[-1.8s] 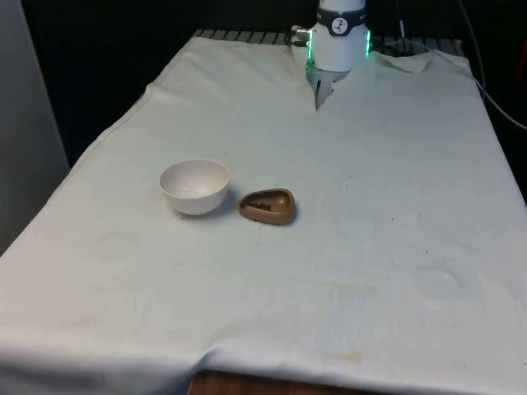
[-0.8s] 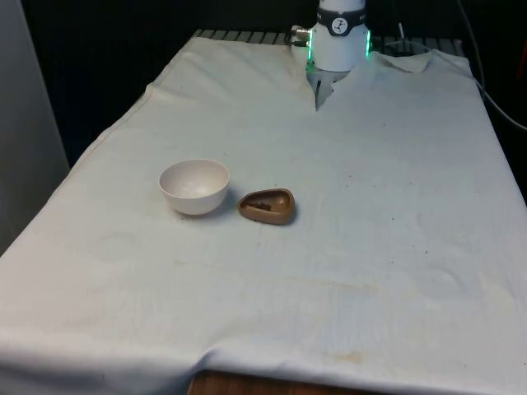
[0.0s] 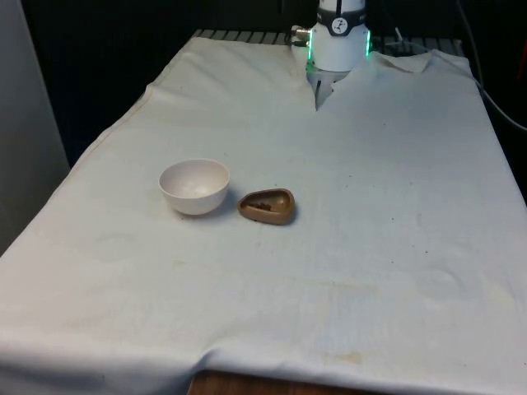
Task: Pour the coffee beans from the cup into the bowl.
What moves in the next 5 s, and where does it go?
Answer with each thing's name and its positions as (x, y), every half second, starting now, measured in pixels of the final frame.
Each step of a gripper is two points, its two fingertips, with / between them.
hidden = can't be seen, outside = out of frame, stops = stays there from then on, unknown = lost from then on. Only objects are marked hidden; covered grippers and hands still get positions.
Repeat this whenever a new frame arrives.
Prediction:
black two-finger gripper: (280, 12)/(338, 15) (284, 52)/(343, 55) (286, 92)/(346, 95) (284, 127)/(344, 131) (285, 157)/(345, 160) (282, 172)/(341, 174) (278, 183)/(336, 184) (275, 191)/(334, 193) (272, 194)/(330, 199) (268, 199)/(325, 204) (265, 203)/(322, 208)

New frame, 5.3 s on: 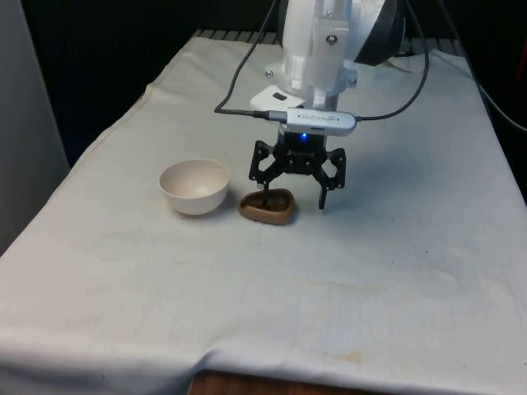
brown wooden cup: (268, 207) (268, 207) (268, 207) (268, 207) (268, 207) (268, 207) (268, 207) (268, 207) (267, 199) (264, 186) (260, 172)
coffee beans: (259, 206) (259, 206) (259, 206) (259, 206) (260, 206) (260, 206) (260, 206) (261, 206) (259, 198) (256, 185) (253, 171)
black two-finger gripper: (264, 203)/(321, 208) (264, 203)/(321, 208) (264, 203)/(321, 208) (267, 205)/(318, 209) (279, 210)/(305, 213) (287, 211)/(297, 213) (287, 211)/(297, 213) (287, 210)/(298, 213) (286, 203)/(297, 205) (284, 190)/(295, 193) (281, 176)/(292, 179)

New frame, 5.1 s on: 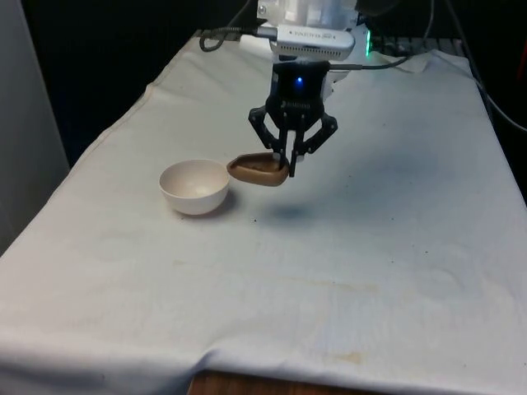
brown wooden cup: (259, 170) (248, 161) (236, 156) (231, 149) (231, 141) (231, 134) (224, 135) (217, 136) (211, 139) (197, 141) (189, 143)
coffee beans: (252, 169) (241, 161) (233, 159) hidden hidden hidden hidden hidden hidden hidden hidden
black two-finger gripper: (281, 174)/(291, 176) (271, 165)/(281, 168) (259, 160)/(270, 162) (253, 152)/(264, 154) (252, 143)/(264, 145) (253, 136)/(264, 137) (245, 136)/(257, 137) (238, 136)/(249, 137) (231, 137)/(242, 136) (217, 137)/(227, 135) (208, 137)/(218, 135)

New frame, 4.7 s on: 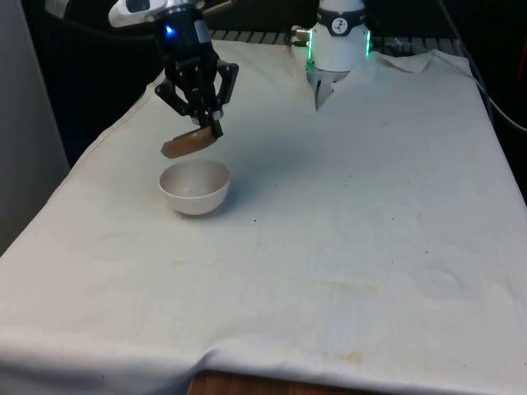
brown wooden cup: (190, 142) (188, 144) (185, 146) (190, 144) (200, 140) (210, 137) (217, 133) (217, 130) (223, 131) (220, 132) (209, 127)
black two-finger gripper: (210, 137)/(220, 135) (207, 137)/(216, 135) (203, 137)/(212, 134) (207, 135)/(216, 131) (216, 130)/(225, 126) (225, 125)/(234, 121) (231, 121)/(240, 117) (231, 118)/(239, 113) (236, 119)/(244, 114) (231, 119)/(239, 114) (218, 112)/(226, 107)

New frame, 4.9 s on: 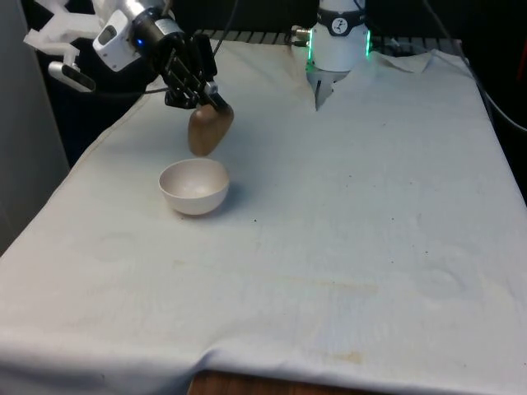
brown wooden cup: (210, 128) (205, 123) (211, 123) (217, 122) (215, 119) (206, 113) (199, 103) (198, 100) (199, 100) (209, 99) (221, 98)
coffee beans: hidden hidden hidden (205, 175) (196, 192) (194, 197) stops
black two-finger gripper: (219, 114)/(227, 109) (212, 107)/(221, 101) (217, 105)/(225, 98) (222, 102)/(229, 95) (220, 98)/(227, 91) (210, 90)/(217, 83) (204, 78)/(210, 71) (203, 75)/(208, 68) (203, 75)/(209, 67) (215, 74)/(221, 67) (226, 75)/(233, 67)

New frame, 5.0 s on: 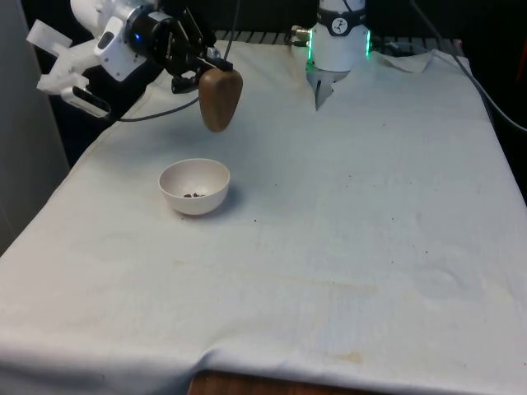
brown wooden cup: (221, 98) (231, 100) (239, 106) (246, 114) (252, 119) (258, 123) (261, 128) (263, 134) (262, 140) (259, 146) (263, 151)
black two-finger gripper: (226, 75)/(233, 67) (238, 77)/(245, 70) (248, 85)/(255, 78) (257, 93)/(265, 86) (264, 99)/(273, 92) (272, 105)/(280, 98) (276, 111)/(284, 105) (279, 118)/(287, 111) (278, 125)/(287, 119) (275, 134)/(285, 128) (280, 141)/(290, 135)

